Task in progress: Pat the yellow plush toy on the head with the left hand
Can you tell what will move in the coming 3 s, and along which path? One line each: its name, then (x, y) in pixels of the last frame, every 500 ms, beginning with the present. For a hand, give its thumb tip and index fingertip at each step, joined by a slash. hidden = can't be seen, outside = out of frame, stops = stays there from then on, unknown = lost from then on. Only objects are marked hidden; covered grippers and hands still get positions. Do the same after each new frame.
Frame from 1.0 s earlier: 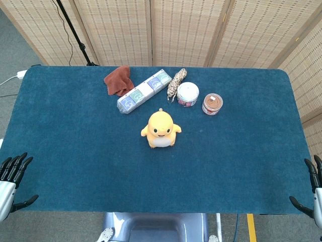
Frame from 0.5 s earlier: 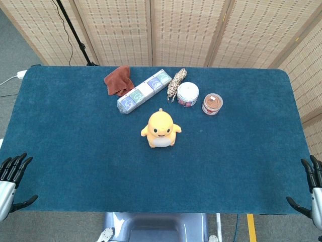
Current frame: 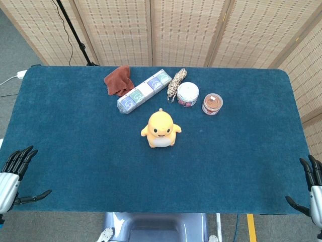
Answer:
left robot hand: (51, 191)/(38, 150) (90, 154)/(84, 111) (155, 136)/(158, 96) (175, 135)/(178, 99) (183, 132)/(185, 99) (187, 138)/(190, 107) (187, 139)/(190, 107)
right robot hand: (286, 196)/(300, 158) (286, 195)/(301, 157) (288, 193)/(303, 155) stops

